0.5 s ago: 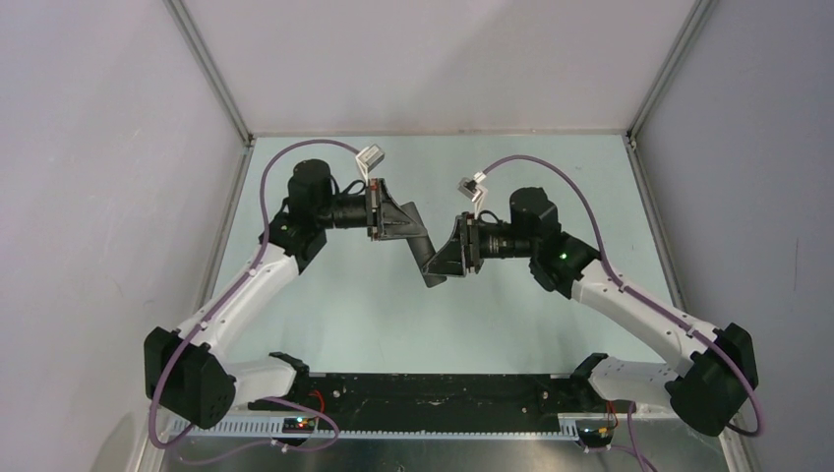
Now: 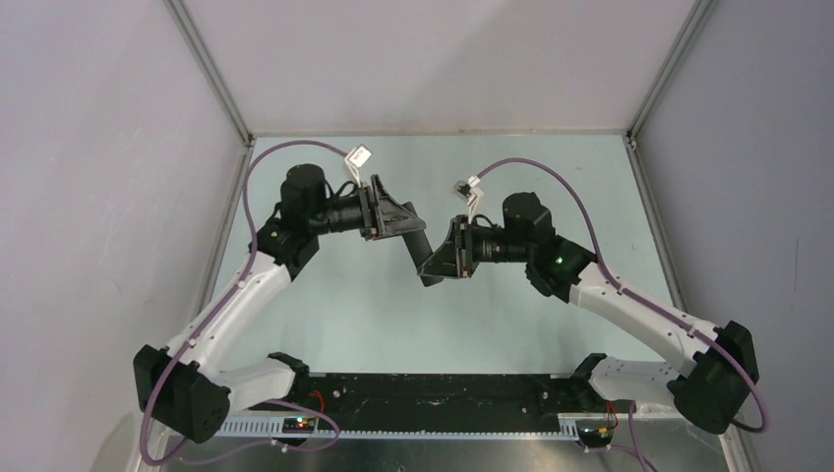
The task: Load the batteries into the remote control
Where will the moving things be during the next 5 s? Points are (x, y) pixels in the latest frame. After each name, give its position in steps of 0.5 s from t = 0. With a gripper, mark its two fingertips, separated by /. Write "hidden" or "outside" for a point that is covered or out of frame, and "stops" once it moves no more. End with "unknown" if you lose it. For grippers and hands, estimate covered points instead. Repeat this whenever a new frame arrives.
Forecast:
black remote control: (421, 244) (416, 240) (410, 237) (410, 240) (409, 242) (408, 245) (404, 245) (402, 245) (399, 246) (428, 246) (482, 251)
robot's left gripper: (415, 227)/(425, 223) (400, 224)/(415, 218) (394, 228)/(415, 221) (403, 228)/(415, 224) (405, 233)/(417, 230) (410, 228)/(420, 230) (410, 226)/(417, 233) (409, 228)/(415, 236) (408, 226)/(413, 235) (376, 211)/(400, 213) (353, 232)/(382, 221)
robot's right gripper: (418, 270)/(419, 268) (409, 264)/(413, 262) (412, 260)/(416, 258) (409, 263)/(413, 261) (394, 267)/(425, 252) (403, 266)/(424, 248) (412, 265)/(421, 242) (397, 269)/(401, 244) (394, 262)/(395, 251) (402, 259)/(408, 253) (486, 251)/(500, 254)

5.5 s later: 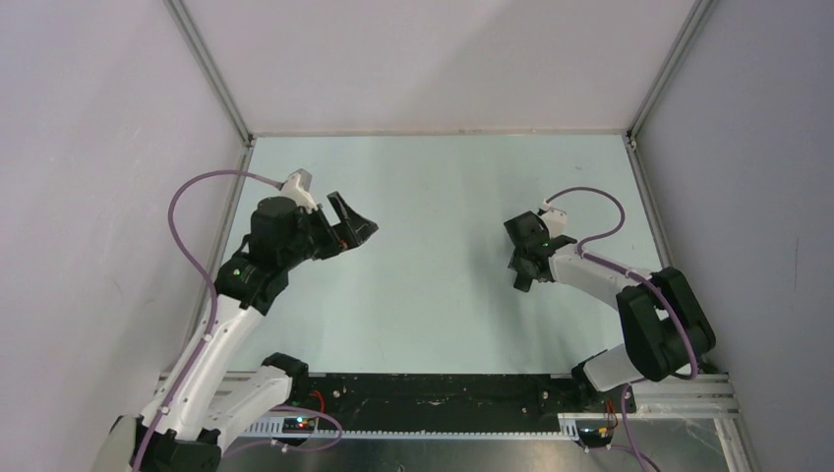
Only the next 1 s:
robot's left gripper: (344, 236)/(374, 224) (335, 250)/(365, 238) (314, 255)/(346, 249)
robot's right gripper: (520, 264)/(536, 270) (521, 265)/(544, 274) (553, 240)/(587, 263)

